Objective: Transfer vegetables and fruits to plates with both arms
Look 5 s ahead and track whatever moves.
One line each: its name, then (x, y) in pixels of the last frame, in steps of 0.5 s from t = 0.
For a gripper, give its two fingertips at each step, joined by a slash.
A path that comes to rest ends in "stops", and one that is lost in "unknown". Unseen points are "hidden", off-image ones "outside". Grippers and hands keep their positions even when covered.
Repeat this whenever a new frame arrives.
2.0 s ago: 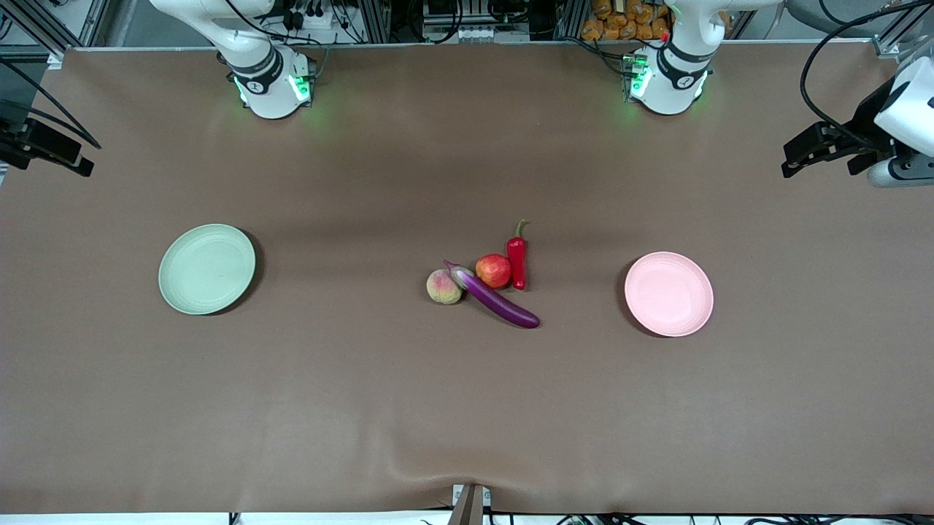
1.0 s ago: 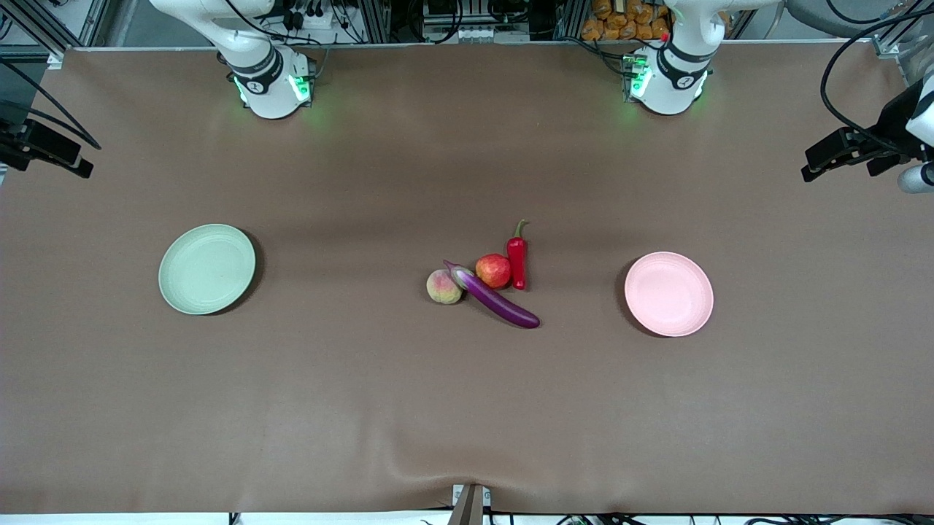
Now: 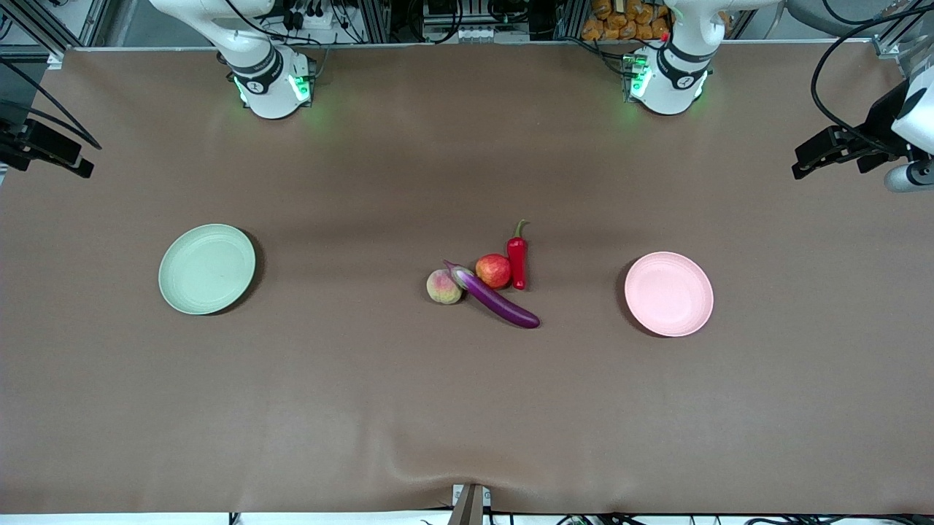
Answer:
purple eggplant: (495, 299) (495, 299) (495, 299) (495, 299) (495, 299) (495, 299) (495, 299) (495, 299) (495, 299) (495, 299) (523, 302)
robot's left gripper: (797, 175)/(857, 168) (797, 175)/(857, 168) (758, 200)/(814, 189) (666, 249)/(715, 234) (587, 277)/(631, 256) (520, 291)/(553, 264) (494, 309)/(519, 277) (489, 318)/(512, 288) (486, 319)/(508, 289) (490, 315)/(503, 296) (492, 323)/(502, 310)

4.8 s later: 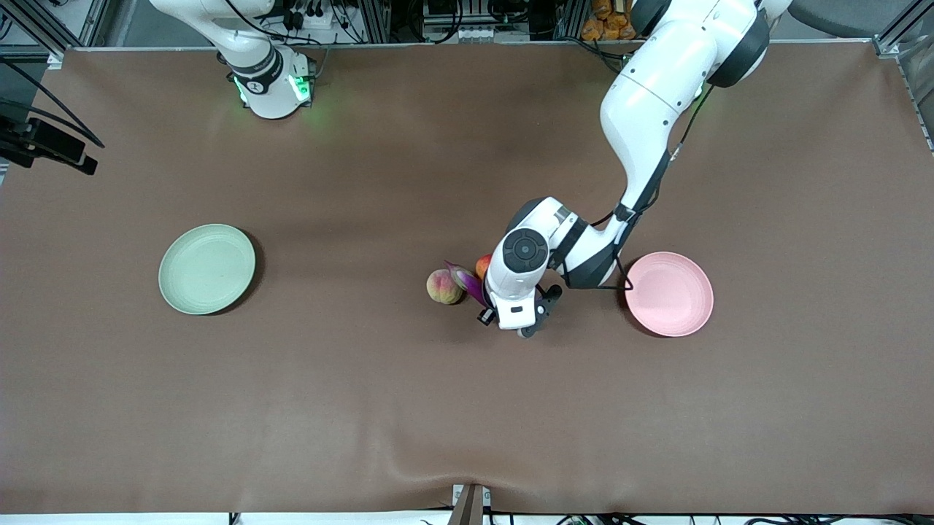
purple eggplant: (495, 299) (553, 306) (616, 308) (689, 284) (706, 253) (696, 249) (687, 258) (684, 262) (682, 266) (680, 271) (677, 277)
yellow-pink peach: (445, 286) (445, 286) (445, 286) (445, 286) (445, 286) (445, 286) (445, 286) (445, 286) (435, 288) (398, 294) (361, 300)
robot's left gripper: (491, 315)/(500, 302) (519, 331)/(529, 317) (628, 331)/(639, 316) (689, 303)/(701, 291) (701, 267)/(715, 259) (689, 268)/(704, 263) (678, 267)/(694, 264) (674, 271)/(690, 269) (673, 276)/(688, 274) (672, 280)/(690, 277) (668, 287)/(707, 281)
robot's right gripper: (35, 162)/(92, 168) (35, 162)/(93, 168) (50, 180)/(106, 185) (105, 213)/(154, 213) (237, 266)/(282, 276) (364, 282)/(397, 307) (403, 277)/(430, 305) (422, 275)/(448, 302) (432, 267)/(459, 292) (434, 280)/(455, 301) (346, 288)/(374, 309)

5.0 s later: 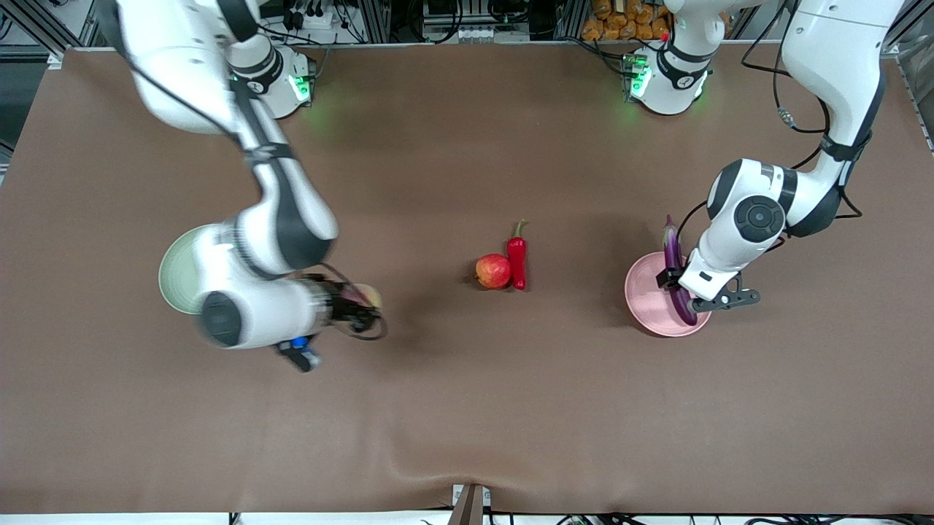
yellow-pink peach: (362, 300) (291, 281) (221, 261) (190, 252) (190, 250) (196, 246) stops
red chili pepper: (517, 260) (517, 260) (517, 260) (517, 260) (517, 260) (517, 260) (537, 269) (590, 283) (640, 292) (649, 296) (649, 296)
robot's left gripper: (668, 287)/(707, 281) (622, 286)/(659, 272) (546, 259)/(584, 247) (509, 224)/(548, 220) (496, 238)/(533, 237) (499, 250)/(531, 250) (520, 260)/(538, 259) (568, 275)/(586, 270) (642, 289)/(660, 284) (644, 285)/(665, 279) (664, 305)/(704, 290)
robot's right gripper: (348, 288)/(376, 309) (238, 270)/(273, 278) (182, 250)/(214, 248) (164, 248)/(192, 242) (170, 248)/(198, 242) (170, 247)/(203, 240) (168, 256)/(200, 247) (235, 256)/(274, 260) (351, 249)/(386, 270) (448, 254)/(472, 287) (480, 248)/(501, 279)

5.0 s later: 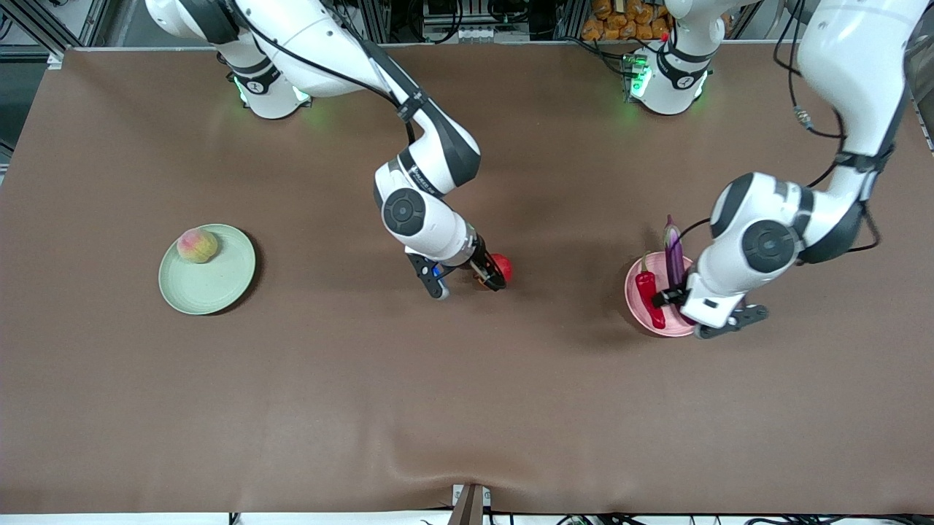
red pomegranate: (493, 271) (493, 271) (491, 272) (424, 270) (318, 266) (239, 269) (211, 269) (213, 265) (221, 266) stops
robot's left gripper: (663, 304)/(702, 289) (744, 303)/(791, 279) (772, 279)/(828, 261) (811, 242)/(871, 229) (828, 210)/(890, 199) (824, 205)/(886, 195) (820, 200)/(881, 191) (819, 196)/(881, 187) (819, 194)/(882, 185) (810, 192)/(873, 184) (807, 189)/(869, 181)
robot's right gripper: (480, 248)/(501, 279) (481, 250)/(502, 279) (482, 261)/(499, 284) (436, 256)/(458, 281) (290, 263)/(325, 277) (214, 270)/(247, 272) (189, 274)/(218, 271) (196, 270)/(224, 267) (188, 269)/(222, 267) (149, 283)/(187, 276) (116, 276)/(161, 265)

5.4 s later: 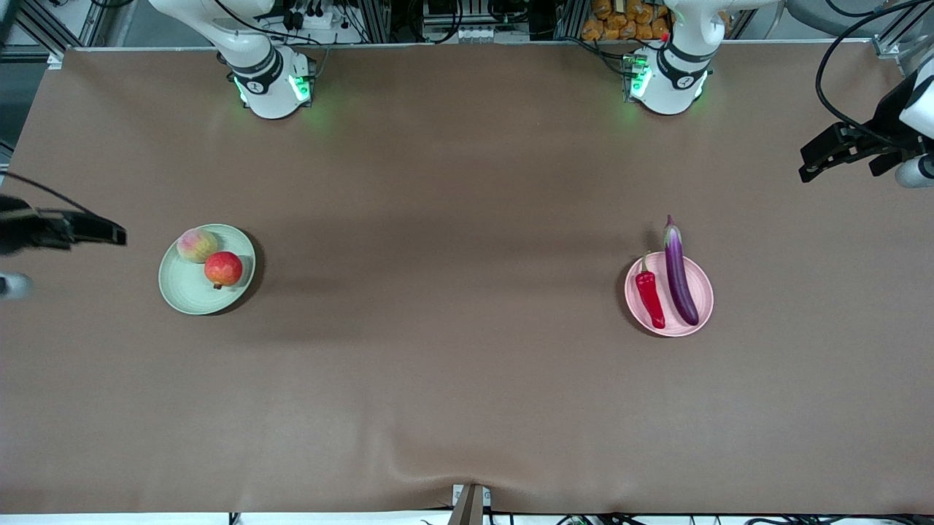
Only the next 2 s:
robot's right gripper: (72, 244)/(123, 239) (11, 176)/(71, 180) (13, 150)/(78, 155) (20, 160)/(84, 165) (28, 154)/(91, 158)

